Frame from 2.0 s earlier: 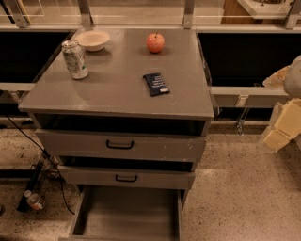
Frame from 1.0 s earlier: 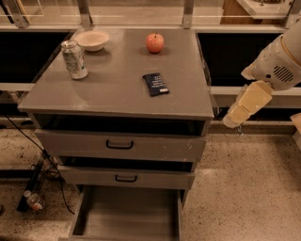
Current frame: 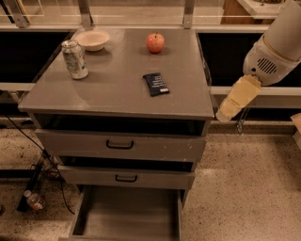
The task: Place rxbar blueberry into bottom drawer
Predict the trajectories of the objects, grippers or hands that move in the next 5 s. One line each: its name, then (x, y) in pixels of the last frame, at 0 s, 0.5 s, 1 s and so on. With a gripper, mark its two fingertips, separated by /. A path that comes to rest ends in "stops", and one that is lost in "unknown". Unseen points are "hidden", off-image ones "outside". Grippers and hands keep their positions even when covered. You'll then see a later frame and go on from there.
robot gripper: (221, 119)/(248, 75) (215, 113)/(244, 70) (198, 94)/(228, 56) (195, 95)/(228, 58) (192, 96)/(227, 61) (189, 95)/(225, 63) (187, 94)/(224, 63) (171, 84)/(204, 56) (167, 84)/(201, 57) (161, 86)/(193, 62) (154, 89)/(186, 67)

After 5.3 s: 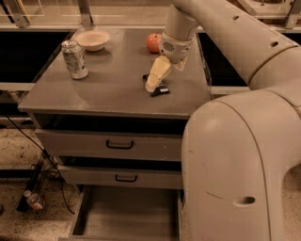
dark blue rxbar blueberry snack bar: (156, 84) (156, 84) (156, 84) (156, 84) (156, 84) (156, 84) (156, 84) (156, 84) (156, 84) (152, 88) (150, 89)
robot gripper: (149, 90)/(181, 70) (146, 90)/(179, 70) (144, 90)/(178, 70) (143, 92)/(175, 74) (143, 92)/(174, 74) (143, 92)/(173, 73) (142, 92)/(171, 73) (143, 92)/(169, 75) (149, 90)/(164, 79) (148, 91)/(159, 84) (147, 92)/(158, 85)

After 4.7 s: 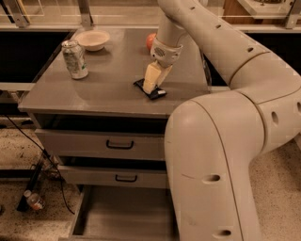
dark blue rxbar blueberry snack bar: (150, 89) (151, 88) (154, 85) (160, 79) (169, 87) (177, 99) (179, 104) (182, 121) (182, 142) (181, 159) (177, 165)
robot gripper: (147, 92)/(158, 85) (148, 91)/(158, 85) (151, 89)/(160, 83) (157, 85)/(166, 79) (166, 96)/(174, 89) (173, 108)/(180, 101) (174, 112)/(182, 104) (178, 130)/(185, 122) (178, 151)/(185, 143) (177, 167)/(184, 159) (173, 173)/(180, 165)

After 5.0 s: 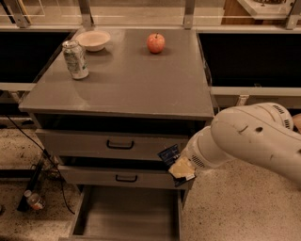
dark blue rxbar blueberry snack bar: (177, 165) (170, 178) (166, 184) (162, 186) (159, 189) (156, 192) (153, 197) (153, 198) (152, 196) (153, 199) (154, 202)
robot gripper: (173, 173)/(180, 165) (166, 186)/(173, 178) (162, 191)/(168, 184) (158, 193)/(165, 186) (155, 195)/(162, 189) (152, 197)/(159, 191) (150, 202)/(156, 196) (149, 203)/(155, 197) (147, 201)/(155, 195) (148, 203)/(155, 198) (149, 206)/(156, 201)

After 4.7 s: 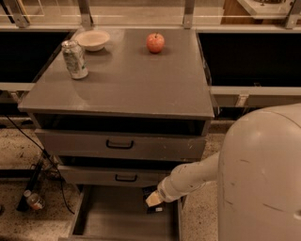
dark blue rxbar blueberry snack bar: (153, 200) (154, 203) (154, 206) (154, 209) (150, 210) (148, 214) (146, 218) (145, 221) (145, 223) (145, 225) (146, 228)
robot gripper: (148, 204)/(156, 199) (149, 207)/(156, 202) (150, 210)/(157, 205) (150, 212)/(156, 208) (146, 213)/(152, 209) (144, 217)/(151, 213) (143, 221)/(149, 217) (141, 224)/(147, 219) (141, 226)/(147, 222) (141, 228)/(148, 224) (142, 230)/(149, 226)

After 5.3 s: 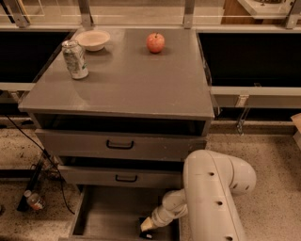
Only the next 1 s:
robot gripper: (142, 230)/(149, 226) (141, 230)/(152, 226) (135, 230)/(158, 226)

